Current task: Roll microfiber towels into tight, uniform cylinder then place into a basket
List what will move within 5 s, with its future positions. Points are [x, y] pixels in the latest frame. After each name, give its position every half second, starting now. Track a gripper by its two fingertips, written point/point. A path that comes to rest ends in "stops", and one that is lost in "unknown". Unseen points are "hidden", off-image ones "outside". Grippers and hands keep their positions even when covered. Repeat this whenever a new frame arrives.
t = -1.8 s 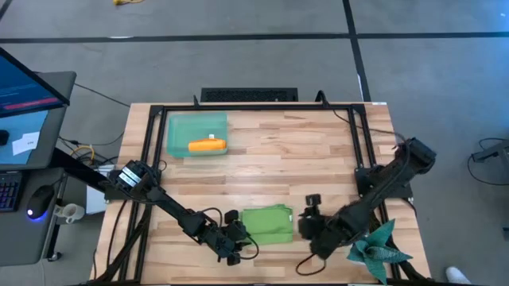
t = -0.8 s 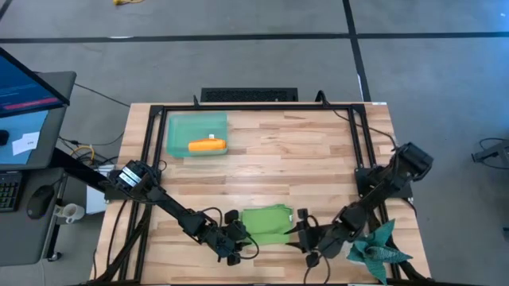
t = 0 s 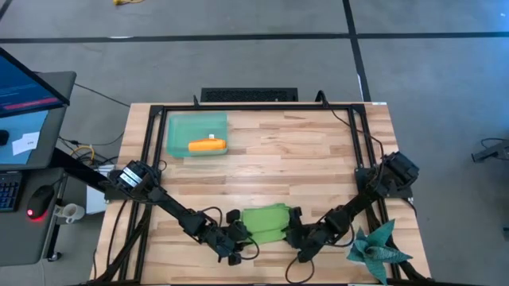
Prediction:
green microfiber towel: [266, 224] [265, 224] [265, 224] [265, 224] [265, 224] [264, 222] [265, 228] [266, 234] [266, 239] stops
robot's left gripper: [252, 235]/[253, 243] [253, 232]/[253, 240] [249, 239]/[248, 246] [252, 221]/[252, 233] [255, 235]/[252, 247] [250, 227]/[251, 237] [249, 248]/[249, 250] [246, 256]/[247, 257] [245, 255]/[246, 259] [236, 250]/[237, 257] [244, 245]/[244, 252]
robot's right gripper: [284, 240]/[282, 231] [284, 234]/[284, 228] [284, 234]/[283, 228] [284, 234]/[283, 228] [283, 233]/[282, 228] [283, 235]/[283, 229] [292, 258]/[291, 257] [289, 249]/[289, 249] [289, 245]/[289, 245] stops

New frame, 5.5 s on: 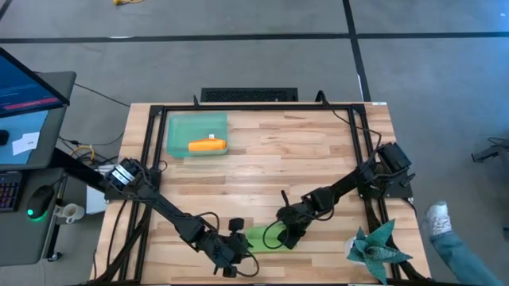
robot's left gripper: [253, 248]/[252, 255] [257, 243]/[257, 250] [252, 242]/[252, 249] [247, 238]/[248, 244] [248, 236]/[249, 242] stops
robot's right gripper: [288, 244]/[288, 244] [287, 245]/[288, 244] [286, 244]/[287, 243] [284, 244]/[286, 242] [285, 244]/[287, 240] [289, 229]/[289, 224] [290, 244]/[288, 237] [289, 245]/[286, 238] [286, 252]/[280, 241] [284, 240]/[280, 230] [282, 236]/[281, 229]

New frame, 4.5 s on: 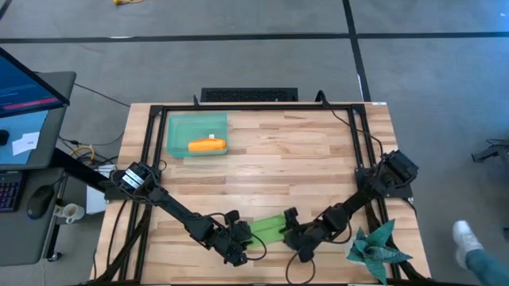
green microfiber towel: [266, 231] [266, 230] [266, 230] [265, 229] [264, 228] [265, 234] [266, 240] [267, 243] stops
robot's left gripper: [248, 233]/[249, 239] [249, 233]/[251, 241] [249, 231]/[251, 244] [248, 228]/[249, 242] [248, 228]/[248, 241] [246, 235]/[246, 237] [246, 260]/[247, 261] [244, 260]/[244, 261] [243, 255]/[244, 258] [243, 251]/[243, 260] [233, 250]/[233, 258]
robot's right gripper: [284, 240]/[280, 230] [282, 236]/[281, 229] [282, 234]/[282, 232] [282, 235]/[282, 233] [282, 235]/[282, 233] [285, 244]/[284, 242] [294, 257]/[294, 256] [285, 246]/[286, 245] [283, 244]/[283, 243] stops

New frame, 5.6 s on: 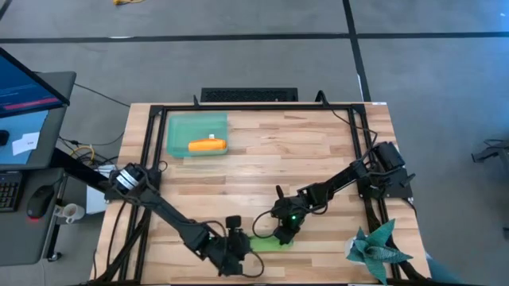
green microfiber towel: [268, 244] [268, 243] [268, 242] [268, 238] [268, 238] [268, 238] [268, 238] [267, 236] [268, 231] [268, 224] [268, 221]
robot's left gripper: [252, 241]/[252, 250] [248, 243]/[249, 251] [245, 241]/[247, 249] [246, 238]/[248, 245] [246, 237]/[249, 245] [247, 237]/[249, 244] [247, 237]/[249, 244] [247, 234]/[249, 242] [249, 220]/[250, 228] [248, 216]/[248, 224] [249, 216]/[249, 224]
robot's right gripper: [281, 242]/[282, 241] [280, 241]/[281, 240] [279, 243]/[281, 239] [281, 236]/[282, 231] [289, 230]/[286, 223] [281, 244]/[280, 239] [280, 237]/[280, 236] [281, 235]/[280, 234] [280, 233]/[280, 233] [282, 222]/[282, 222] [282, 222]/[282, 221]

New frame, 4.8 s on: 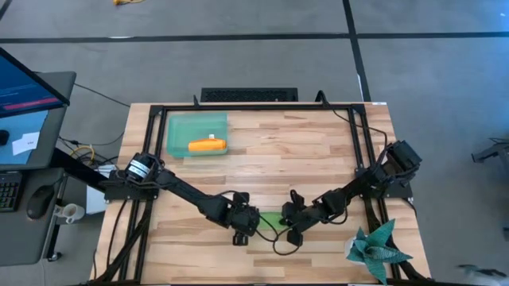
robot's right gripper: [282, 222]/[282, 221] [281, 222]/[281, 221] [281, 223]/[281, 222] [281, 223]/[281, 222] [281, 223]/[281, 222] [281, 223]/[281, 222] [280, 225]/[280, 220] [276, 228]/[278, 217] [279, 214]/[280, 202] [279, 221]/[279, 210] [280, 226]/[281, 217]

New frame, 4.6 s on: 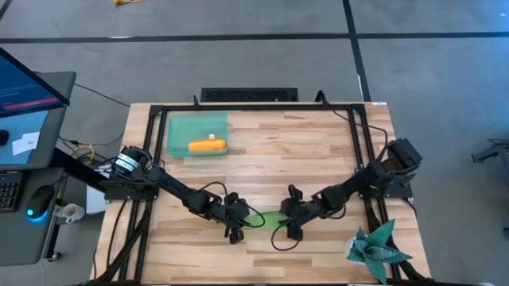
green microfiber towel: [266, 220] [266, 224] [263, 228] [250, 213] [231, 179] [221, 146] [209, 129] [205, 126] stops
robot's left gripper: [246, 222]/[246, 224] [246, 220]/[246, 222] [245, 223]/[245, 225] [230, 218]/[230, 220] [211, 182]/[211, 185] [203, 143]/[204, 145] [192, 127]/[193, 128] [179, 119]/[181, 120] [184, 128]/[185, 130] [181, 128]/[184, 131] [176, 120]/[182, 126]
robot's right gripper: [279, 223]/[280, 212] [281, 228]/[282, 221] [278, 232]/[278, 231] [261, 220]/[261, 219] [239, 183]/[239, 182] [234, 144]/[234, 143] [218, 127]/[218, 126] [213, 125]/[213, 125] [214, 127]/[214, 127] [213, 128]/[213, 128] [213, 132]/[213, 132]

